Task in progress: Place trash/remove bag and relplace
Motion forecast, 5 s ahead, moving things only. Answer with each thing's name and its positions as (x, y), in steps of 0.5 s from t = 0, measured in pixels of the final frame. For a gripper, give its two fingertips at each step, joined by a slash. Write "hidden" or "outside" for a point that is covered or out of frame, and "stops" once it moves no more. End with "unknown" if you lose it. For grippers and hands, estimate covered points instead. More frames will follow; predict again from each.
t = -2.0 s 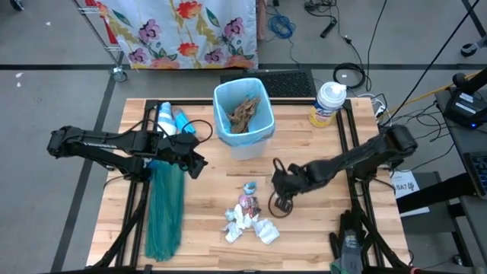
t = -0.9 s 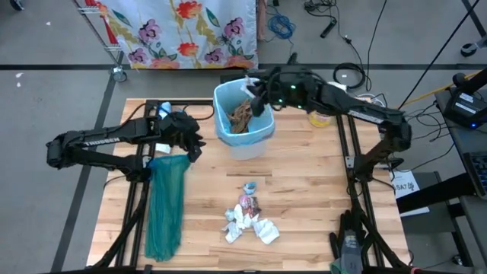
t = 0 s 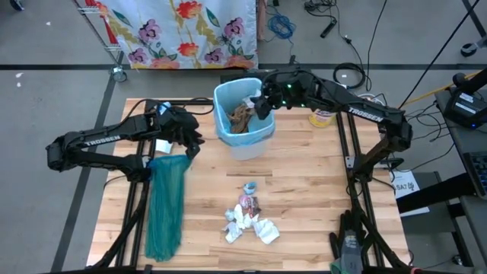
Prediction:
trash bin with blue liner: (244, 117) (244, 117) (250, 118) (255, 118) (259, 120) stops
white paper scrap: (250, 100) (250, 115) (259, 118) (268, 124) (269, 119) (270, 110) (274, 104) (274, 107) (271, 113) stops
robot's right gripper: (251, 99)/(257, 94) (251, 111)/(256, 106) (265, 118)/(271, 113) (270, 121)/(275, 117) (271, 119)/(276, 114) (273, 101)/(280, 96) (274, 104)/(280, 98) (284, 112)/(290, 107) (282, 102)/(289, 97) (293, 103)/(300, 99) (308, 134)/(316, 128)

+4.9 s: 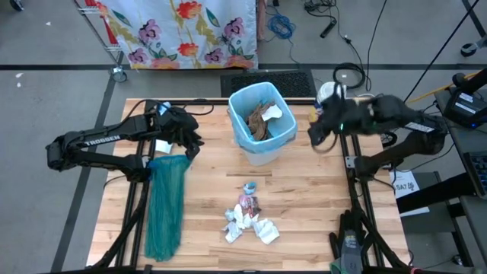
pale blue paper ball: (230, 215) (230, 215) (230, 215) hidden hidden hidden hidden hidden hidden hidden (226, 155)
robot's left gripper: (201, 139)/(204, 144) (208, 154)/(211, 159) (225, 191)/(229, 194) (230, 212)/(234, 215) (228, 214)/(231, 216) (229, 209)/(235, 212) (228, 209)/(236, 213) (226, 211)/(234, 216) (229, 219)/(232, 221) (217, 203)/(218, 203) (222, 156)/(223, 156)
robot's right gripper: (310, 125)/(317, 120) (297, 178)/(303, 173) (299, 193)/(304, 187) (298, 194)/(303, 188) (298, 199)/(302, 192) (298, 199)/(302, 192) (298, 199)/(302, 192) (298, 199)/(302, 192) (298, 199)/(302, 192) (298, 198)/(302, 192) (296, 195)/(300, 188)

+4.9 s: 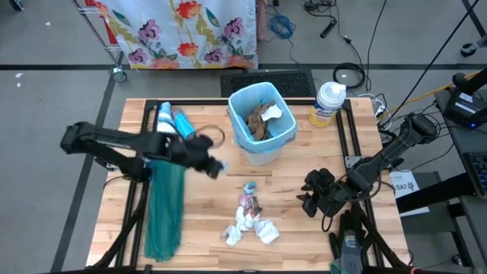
pale blue paper ball: (224, 166) (236, 111) hidden hidden (263, 105) (263, 105) (263, 104) (263, 103) (263, 103) hidden hidden
blue crumpled wrapper: (250, 187) (250, 187) (250, 187) (250, 187) (250, 187) (250, 187) (250, 187) hidden (233, 180) (239, 159) (247, 132)
robot's left gripper: (221, 168)/(222, 168) (233, 114)/(234, 115) (253, 102)/(256, 107) (238, 110)/(242, 116) (232, 147)/(237, 155) (240, 174)/(245, 180) (248, 183)/(253, 188) (250, 193)/(251, 193) (234, 184)/(234, 184) (224, 162)/(224, 162) (230, 109)/(230, 109)
robot's right gripper: (297, 196)/(301, 189) (295, 187)/(300, 181) (293, 182)/(299, 178) (293, 183)/(299, 179) (293, 183)/(299, 179) stops

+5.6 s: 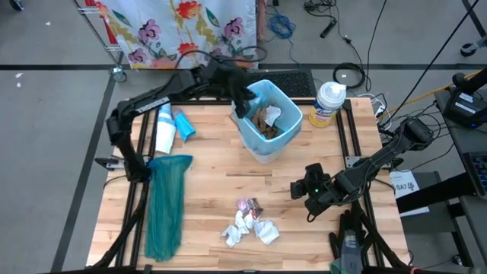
white paper scrap: (272, 115) (266, 120) (261, 125) (261, 125) (261, 125) (261, 125) (261, 125) (261, 125) (261, 125) (261, 125) hidden
blue crumpled wrapper: (256, 100) (255, 108) (255, 116) (255, 116) (255, 116) (255, 116) (255, 116) (255, 116) (255, 116) (255, 116) hidden
pink crumpled wrapper: (243, 205) (243, 205) (243, 205) (243, 205) (243, 205) hidden hidden hidden hidden (247, 150) (259, 113)
robot's left gripper: (252, 94)/(253, 97) (246, 94)/(249, 100) (226, 115)/(229, 123) (217, 166)/(220, 174) (214, 187)/(217, 193) (205, 188)/(207, 194) (199, 188)/(200, 194) (198, 190)/(199, 196) (198, 191)/(199, 196) (198, 190)/(199, 196) (200, 180)/(201, 186)
robot's right gripper: (291, 183)/(298, 182) (290, 183)/(297, 182) (282, 190)/(287, 187) (276, 201)/(280, 196) (267, 205)/(271, 200) (248, 204)/(253, 197) (242, 207)/(246, 200) (244, 203)/(244, 203) (243, 187)/(243, 187) (251, 149)/(251, 149) (263, 111)/(263, 111)

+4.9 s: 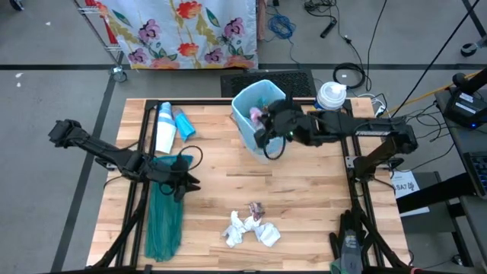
pink crumpled wrapper: (256, 115) (268, 107) hidden (269, 131) stops
white crumpled tissue: (263, 231) (263, 231) (263, 231) (263, 231) (263, 231) (263, 231) hidden hidden hidden (262, 211) (257, 182)
robot's left gripper: (199, 184)/(200, 190) (201, 173)/(203, 179) (202, 173)/(203, 178) (201, 177)/(202, 182) (199, 179)/(200, 184) (197, 181)/(198, 186) stops
robot's right gripper: (260, 116)/(260, 116) (271, 111)/(274, 109) (269, 122)/(274, 119) (266, 161)/(270, 157) (260, 200)/(264, 195) (257, 231)/(261, 227) (254, 234)/(258, 230) (255, 235)/(257, 233) (260, 231)/(260, 231) (266, 214)/(266, 214) (264, 190)/(264, 190)

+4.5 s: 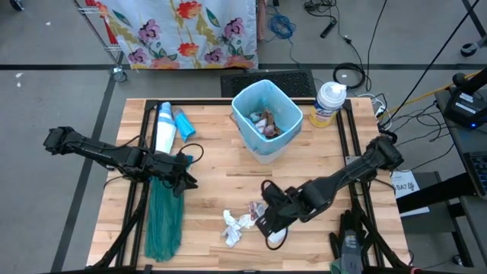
white crumpled tissue: (262, 211) (257, 182) (254, 149) (255, 123) (253, 115) (253, 118) stops
robot's right gripper: (266, 214)/(266, 214) (264, 190)/(264, 190) (258, 149)/(258, 149) (263, 110)/(264, 110) (268, 113)/(274, 109) (293, 115)/(299, 112) (293, 153)/(299, 149) (281, 195)/(287, 190) (283, 222)/(289, 216) (281, 233)/(286, 227) (285, 237)/(284, 229)

